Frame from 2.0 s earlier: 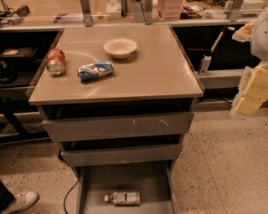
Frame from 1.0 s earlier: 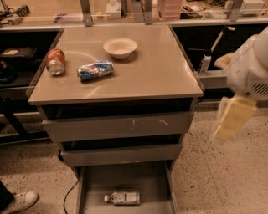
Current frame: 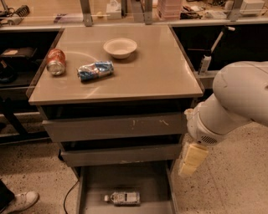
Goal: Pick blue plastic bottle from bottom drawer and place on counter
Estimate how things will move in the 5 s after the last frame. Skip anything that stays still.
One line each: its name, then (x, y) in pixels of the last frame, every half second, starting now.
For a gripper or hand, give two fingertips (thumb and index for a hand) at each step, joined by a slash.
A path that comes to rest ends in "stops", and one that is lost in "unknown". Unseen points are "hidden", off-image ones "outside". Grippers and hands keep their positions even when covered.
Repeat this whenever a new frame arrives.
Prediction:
robot gripper: (183, 175)/(186, 112) (171, 188)/(175, 129) (157, 198)/(162, 146) (150, 201)/(156, 151) (143, 203)/(150, 157) (137, 206)/(144, 163) (132, 211)/(138, 172) (131, 211)/(137, 174) (129, 212)/(135, 178) (128, 212)/(135, 180) (127, 212)/(134, 180)

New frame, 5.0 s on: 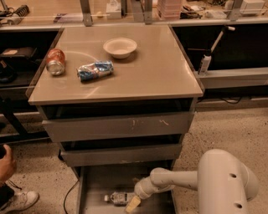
clear plastic bottle with white cap: (123, 199) (123, 199) (123, 199) (123, 199) (123, 200) (122, 200) (123, 199) (126, 195) (129, 192) (132, 189) (135, 187)
robot gripper: (127, 212)/(134, 180) (126, 212)/(133, 182) (125, 212)/(132, 184) (124, 210)/(128, 189) (124, 206)/(126, 192) (124, 205)/(126, 192) (124, 204)/(126, 191) (127, 201)/(130, 188) (130, 198)/(133, 185) (132, 196)/(136, 182) (135, 194)/(139, 179)
human hand: (5, 145)/(1, 149) (6, 149)/(1, 152) (5, 153)/(1, 154) outside outside outside outside outside outside outside outside

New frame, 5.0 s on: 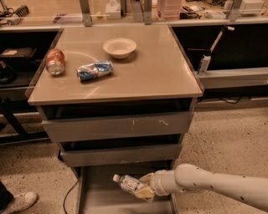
clear plastic bottle with white cap: (135, 187) (138, 182) (141, 177) (145, 169) (152, 154) (155, 146) (159, 123) (160, 93) (159, 71) (155, 58) (149, 57)
robot gripper: (135, 194)/(139, 179) (138, 190)/(143, 174) (140, 185)/(146, 169) (144, 179)/(151, 160) (150, 167)/(159, 145) (152, 159)/(161, 136) (156, 136)/(166, 111) (158, 107)/(169, 82) (157, 83)/(167, 60) (152, 68)/(161, 46) (148, 65)/(156, 46)

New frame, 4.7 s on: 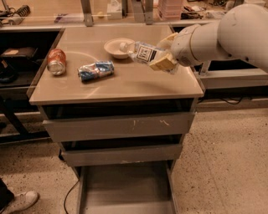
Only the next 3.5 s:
clear plastic bottle with white cap: (151, 56) (149, 58) (151, 60) (155, 62) (159, 65) (160, 64) (163, 62) (166, 61)
robot gripper: (149, 66)/(157, 45) (148, 65)/(155, 47) (149, 66)/(157, 50) (153, 68)/(160, 52) (157, 70)/(163, 55) (157, 69)/(164, 54) (156, 73)/(170, 48) (154, 76)/(175, 43)

